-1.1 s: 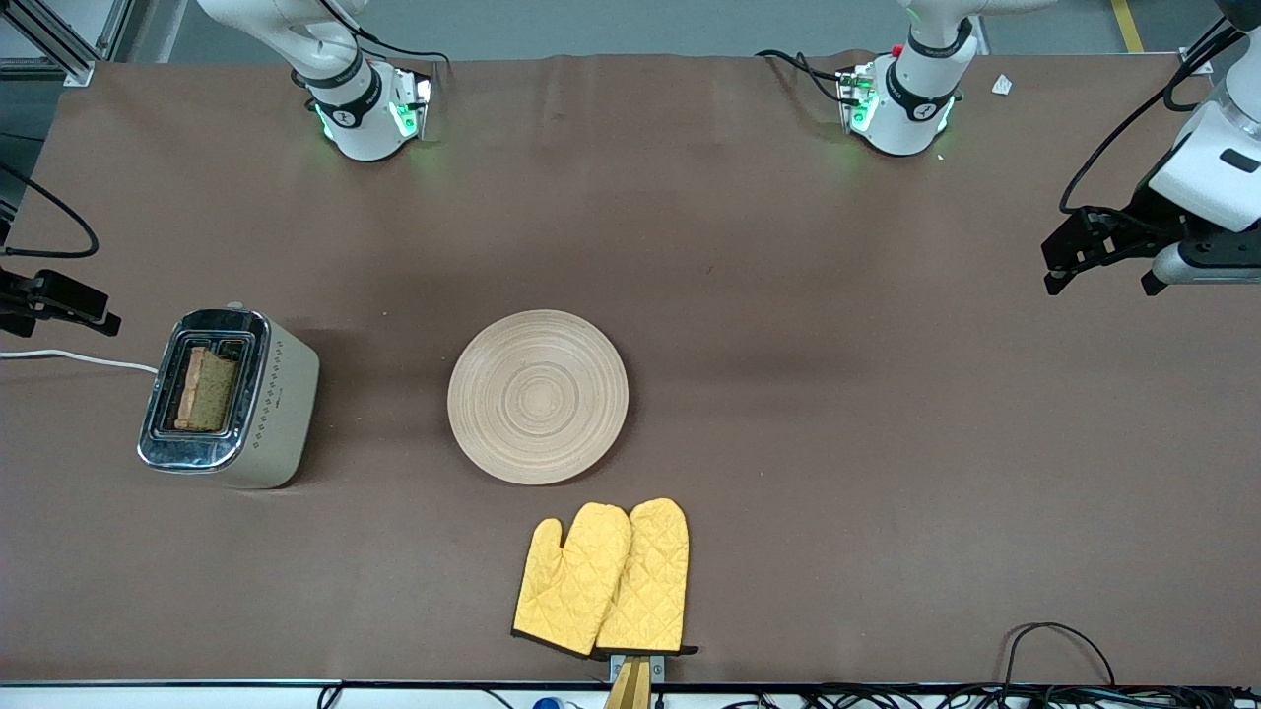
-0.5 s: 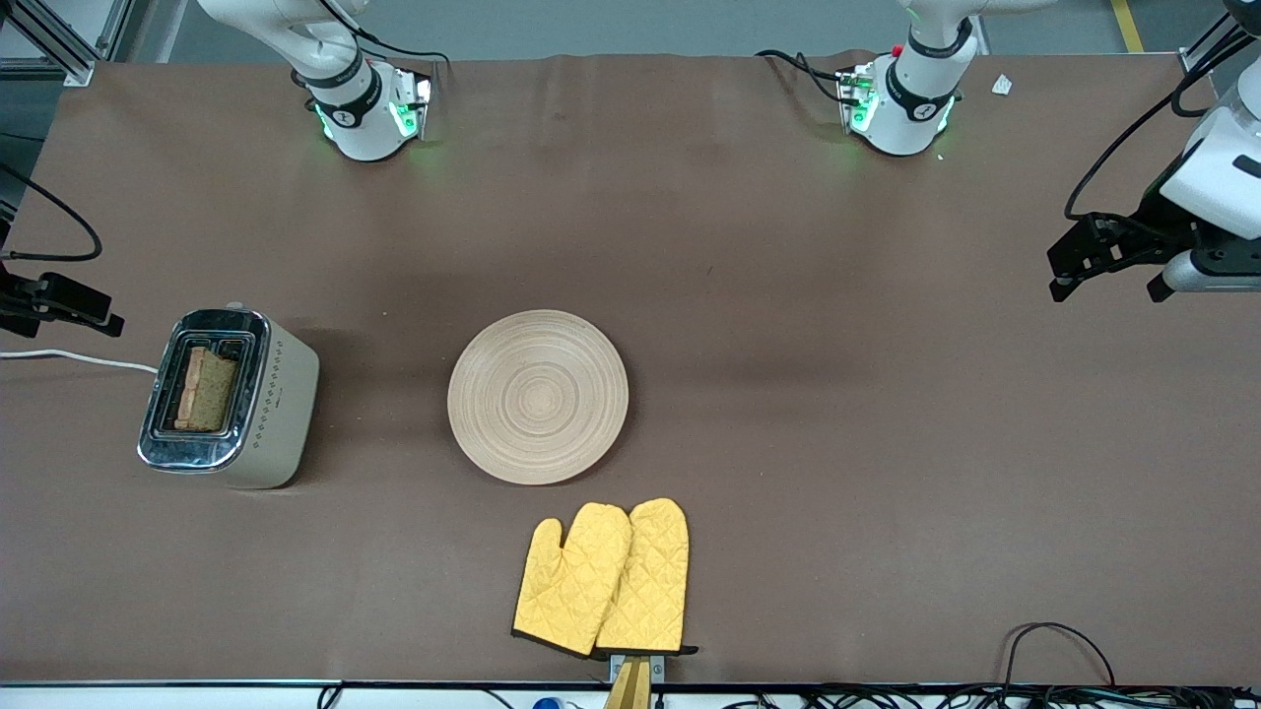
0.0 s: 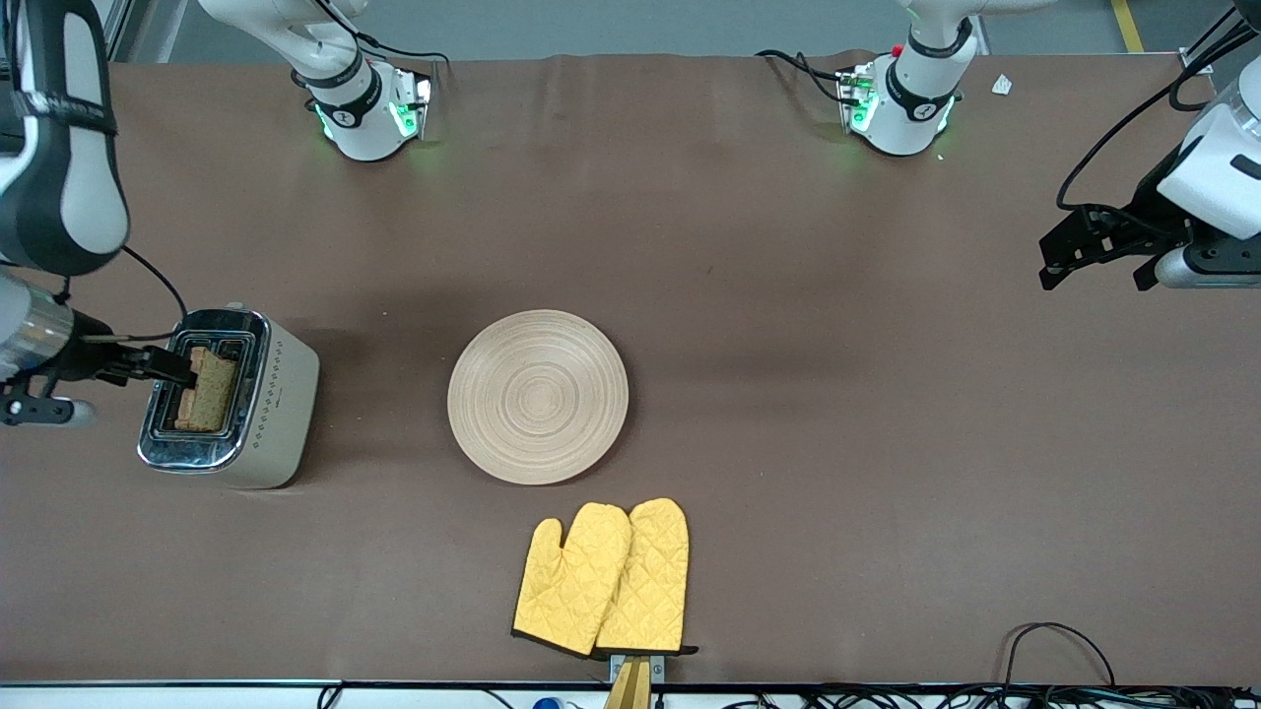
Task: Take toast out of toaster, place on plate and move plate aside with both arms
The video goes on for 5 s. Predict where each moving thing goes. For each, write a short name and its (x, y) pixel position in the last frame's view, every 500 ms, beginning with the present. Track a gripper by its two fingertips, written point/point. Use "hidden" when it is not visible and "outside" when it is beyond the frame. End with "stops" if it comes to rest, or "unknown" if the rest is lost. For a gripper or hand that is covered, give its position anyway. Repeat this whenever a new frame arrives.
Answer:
slice of toast: (205, 390) (205, 390) (200, 380) (250, 361) (334, 361) (406, 373) (478, 385) (500, 395) stops
robot's left gripper: (1048, 282)/(1134, 283) (1045, 283)/(1130, 283) (1044, 284)/(1129, 285) (1044, 284)/(1129, 285) (1045, 284)/(1130, 285) (1044, 287)/(1128, 287) (1042, 290)/(1126, 290) (1042, 290)/(1126, 290) (895, 325)/(959, 334) (735, 396)/(779, 398) (650, 412)/(680, 414)
robot's right gripper: (127, 379)/(190, 382) (171, 392)/(219, 395) (187, 395)/(194, 395) (186, 350)/(192, 349) (380, 367)/(385, 366) (508, 349)/(512, 349) (495, 384)/(502, 384) (413, 392)/(454, 395) (226, 366)/(285, 364) (56, 304)/(136, 302) (53, 295)/(134, 291)

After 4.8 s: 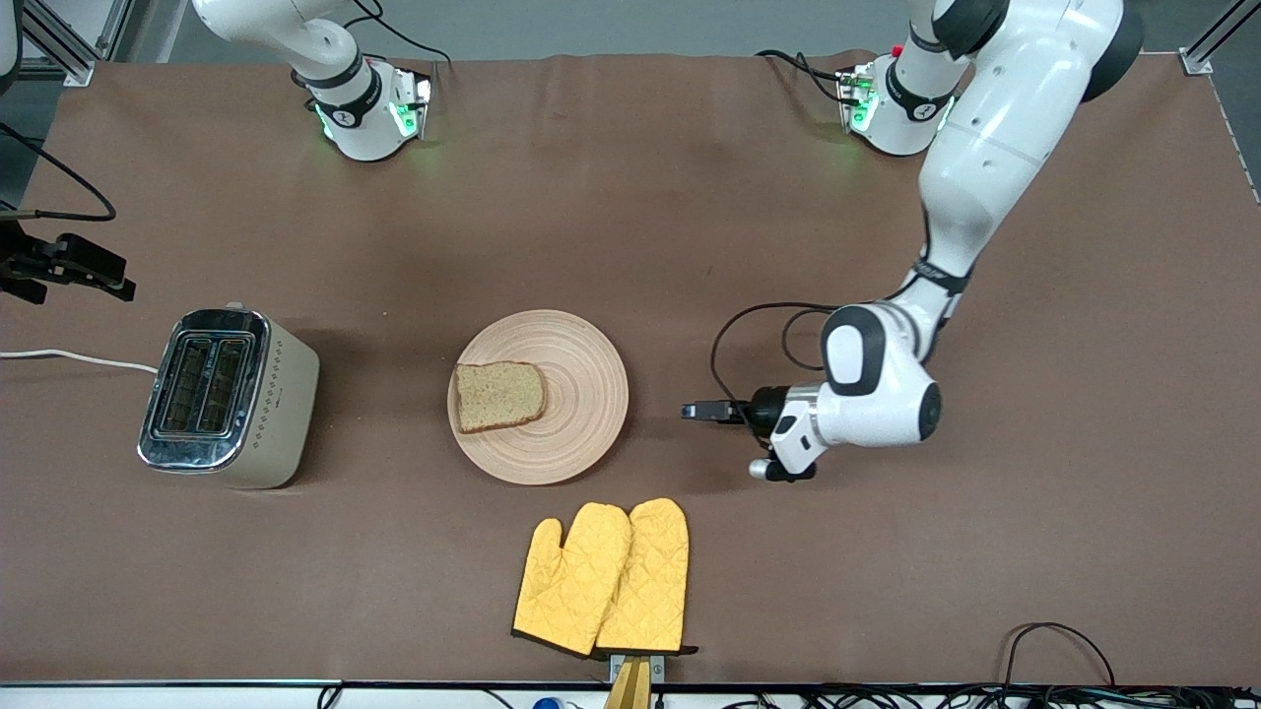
slice of toast: (498, 396) (498, 396) (498, 396) (564, 407) (660, 423) (766, 435) (881, 426) stops
round wooden plate: (538, 396) (538, 396) (538, 396) (605, 407) (703, 424) (811, 436) (927, 424) stops
robot's left gripper: (684, 411)/(719, 413) (613, 407)/(642, 410) (593, 398)/(611, 403) (602, 410)/(605, 412) (713, 453)/(716, 454) (882, 450)/(883, 451) (996, 432)/(996, 434) (990, 436)/(990, 438) (1029, 442)/(1045, 458) (1051, 455)/(1114, 489) (1113, 372)/(1202, 392)
robot's right gripper: (47, 296)/(128, 293) (59, 296)/(139, 291) (82, 302)/(162, 293) (78, 301)/(158, 292) (61, 299)/(141, 293) stops

